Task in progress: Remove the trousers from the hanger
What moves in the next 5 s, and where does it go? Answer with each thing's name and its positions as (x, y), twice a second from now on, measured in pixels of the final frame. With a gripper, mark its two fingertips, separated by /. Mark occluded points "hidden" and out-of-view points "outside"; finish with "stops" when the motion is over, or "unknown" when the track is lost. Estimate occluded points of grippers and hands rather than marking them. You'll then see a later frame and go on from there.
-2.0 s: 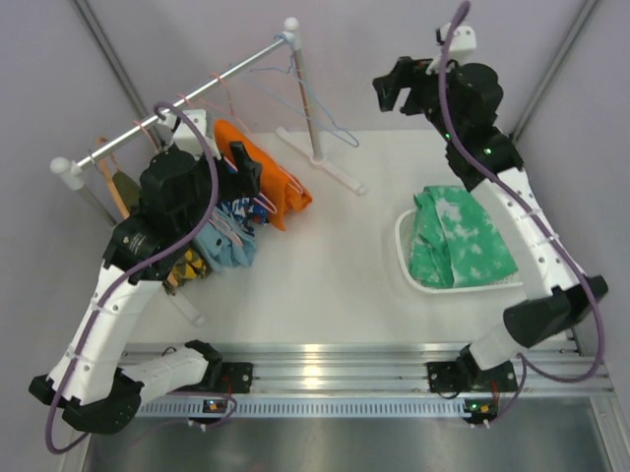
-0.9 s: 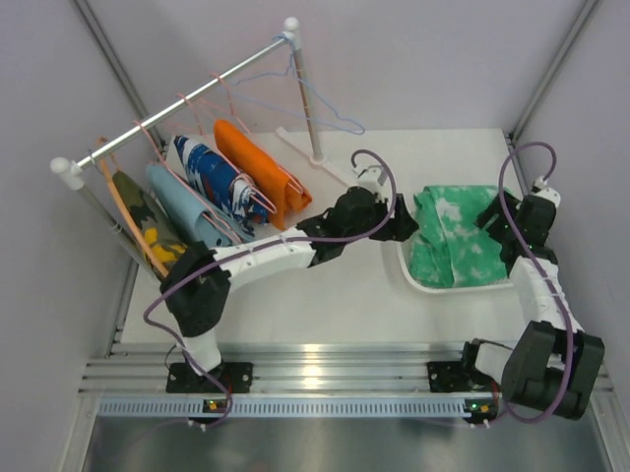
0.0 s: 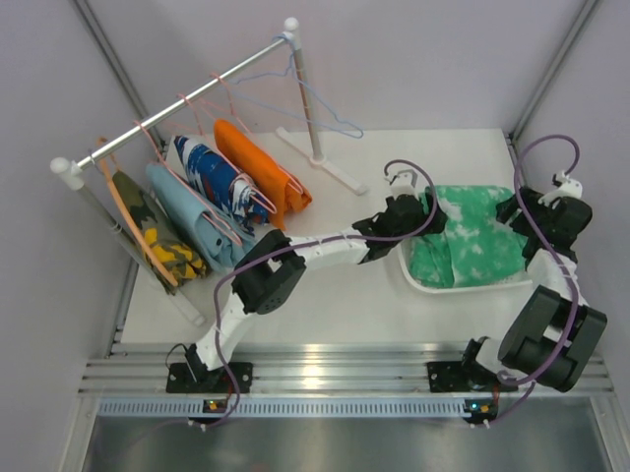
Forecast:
white laundry basket: (471, 250) (473, 254) (475, 257) (477, 260) (477, 259) (475, 255) (472, 255) (471, 256) (471, 257) (468, 261) (468, 264)
green tie-dye trousers: (465, 237) (468, 243) (471, 248) (473, 252) (472, 253) (470, 250) (467, 250) (465, 251) (464, 253) (461, 259) (460, 262)
robot's left gripper: (419, 220)/(445, 218) (428, 226)/(436, 225) (433, 240)/(436, 238) (430, 246)/(434, 245) (431, 244)/(434, 243) (431, 240)/(434, 239) (410, 230)/(430, 229) (377, 239)/(395, 238) (381, 247)/(397, 246) (383, 249)/(398, 248) (387, 250)/(396, 248)
robot's right gripper: (500, 205)/(523, 215) (495, 211)/(512, 218) (504, 212)/(516, 217) (505, 221)/(510, 224) (504, 229)/(507, 230) (503, 221)/(512, 226) (493, 185)/(512, 195) (465, 191)/(482, 202) (466, 208)/(474, 213) (466, 224)/(472, 227) (458, 236)/(463, 238)

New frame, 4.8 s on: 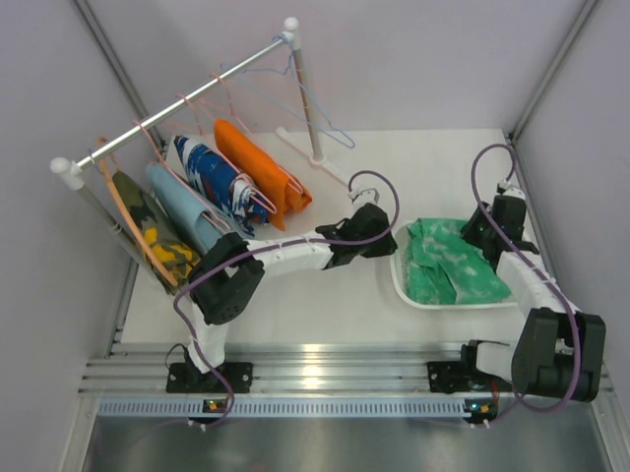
white laundry basket: (467, 265) (469, 263) (471, 261) (485, 261) (498, 274) (506, 281) stops
green tie-dye trousers: (459, 263) (462, 261) (466, 260) (478, 261) (490, 273) (498, 280) stops
robot's left gripper: (384, 248)/(395, 247) (391, 249)/(396, 248) (398, 245)/(402, 244) (415, 245)/(419, 244) (427, 256)/(431, 255) (418, 267)/(437, 266) (378, 213)/(402, 210) (305, 187)/(331, 181) (248, 152)/(276, 140) (247, 151)/(272, 141) (248, 147)/(264, 139)
robot's right gripper: (463, 231)/(468, 233) (451, 232)/(464, 237) (465, 190)/(491, 199) (475, 185)/(505, 195) (476, 185)/(508, 195) (474, 188)/(510, 199) (475, 170)/(513, 179) (452, 154)/(484, 160) (405, 156)/(437, 158) (413, 168)/(447, 172) (416, 175)/(451, 179)

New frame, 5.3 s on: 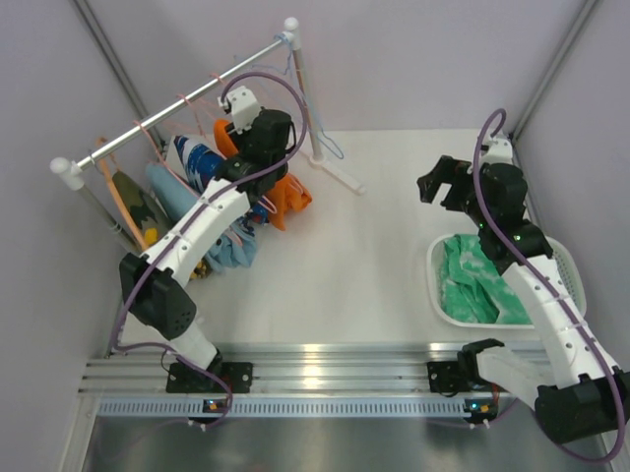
orange trousers: (264, 175) (264, 175) (268, 174) (277, 177) (286, 179) (302, 199) (309, 224) (338, 231) (358, 226) (377, 207) (382, 197)
pink wire hanger: (252, 144) (252, 144) (257, 139) (263, 133) (268, 128) (284, 144) (303, 164) (337, 170) (367, 164) (384, 147) (389, 137)
robot's left gripper: (247, 143)/(262, 135) (258, 151)/(272, 144) (263, 150)/(263, 150) (271, 145)/(271, 144) (277, 140)/(277, 140) (288, 162)/(289, 162) (300, 187)/(301, 187) (332, 194)/(332, 195) (364, 185)/(365, 185) (382, 160)/(383, 160) (388, 157)/(389, 157)
robot's right gripper: (419, 180)/(454, 184) (420, 182)/(455, 186) (420, 183)/(456, 187) (416, 184)/(450, 186) (415, 185)/(448, 187) (412, 185)/(444, 188) (407, 216)/(434, 225) (406, 227)/(426, 238) (399, 220)/(425, 211) (379, 224)/(408, 202) (375, 207)/(408, 190)

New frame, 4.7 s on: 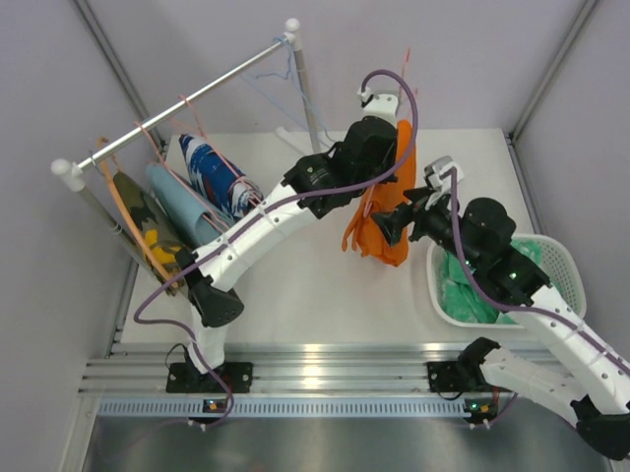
orange trousers: (386, 199) (378, 195) (376, 193) (371, 192) (378, 190) (369, 187) (361, 185) (358, 182) (355, 178) (357, 176) (363, 177)
pink wire hanger: (392, 139) (387, 136) (381, 132) (376, 132) (373, 133) (366, 132) (359, 132) (356, 132) stops
robot's left gripper: (389, 158)/(389, 158) (387, 154)/(388, 154) (382, 149)/(382, 149) (378, 154)/(379, 154) (378, 155)/(379, 155) (370, 155)/(371, 155) (367, 152)/(368, 152) (364, 154)/(365, 154) (362, 152)/(363, 152) (368, 152)/(369, 152) (366, 157)/(367, 157)
robot's right gripper: (372, 212)/(403, 192) (378, 203)/(412, 187) (370, 201)/(404, 185) (374, 201)/(399, 190) (374, 199)/(404, 186) (370, 197)/(390, 186) (357, 194)/(380, 181) (364, 189)/(375, 183) (357, 187)/(379, 173) (359, 176)/(367, 171) (368, 173)/(368, 173)

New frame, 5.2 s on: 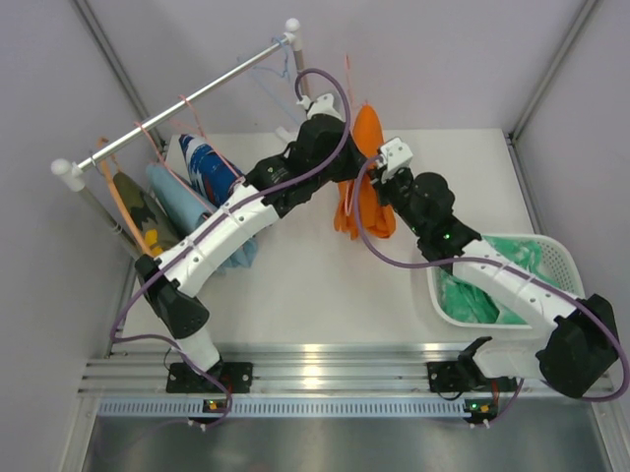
orange trousers: (365, 177) (368, 175) (383, 161) (425, 146) (482, 147) (543, 214) (553, 255) (560, 273) (529, 266) (512, 262) (503, 262)
pink wire hanger: (354, 136) (352, 140) (352, 148) (358, 160) (363, 171) (366, 175) (369, 177) (369, 177) (368, 181) (366, 184) (365, 186)
robot's left gripper: (365, 161)/(365, 161) (360, 161)/(360, 161) (353, 169)/(354, 169) (358, 182)/(359, 182) (357, 195)/(358, 195) (360, 200)/(360, 200) (361, 201)/(362, 201) (362, 201)/(362, 201) (361, 206)/(361, 206) (358, 210)/(358, 210) (358, 211)/(358, 211)
robot's right gripper: (370, 167)/(371, 167) (385, 141)/(385, 141) (405, 101)/(406, 101) (440, 82)/(441, 82) (550, 74)/(551, 74) (622, 151)/(623, 151) (605, 199)/(606, 199) (627, 217)/(628, 217) (557, 224)/(558, 224) (495, 232)/(495, 232) (467, 244)/(491, 232)

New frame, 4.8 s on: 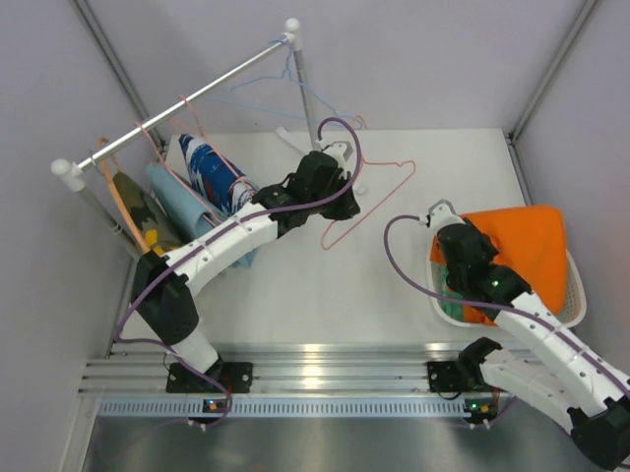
orange trousers: (506, 262) (498, 264) (498, 264) (498, 264) (499, 266) (500, 270) (498, 273) stops
pink wire hanger: (364, 186) (366, 186) (362, 187) (358, 188) (353, 188) (347, 184) (346, 168) (344, 156) (341, 164) (347, 161) (352, 161)
green tie-dye trousers: (498, 280) (498, 280) (498, 280) (498, 280) (498, 283) (497, 288) (497, 291) stops
robot's left gripper: (357, 210)/(358, 210) (358, 212)/(359, 212) (357, 210)/(357, 210) (350, 213)/(351, 213) (346, 215)/(346, 216) (337, 209)/(338, 209) (338, 190)/(339, 190) (330, 182)/(331, 182) (331, 190)/(332, 190) (340, 188)/(341, 188) (347, 187)/(348, 187)
robot's right gripper: (480, 241)/(487, 237) (468, 209)/(511, 207) (468, 187)/(510, 196) (447, 190)/(483, 186) (451, 211)/(478, 207) (463, 234)/(475, 231) (459, 242)/(477, 236) (448, 179)/(484, 178) (367, 158)/(389, 161) (344, 140)/(360, 144) (345, 137)/(347, 137)

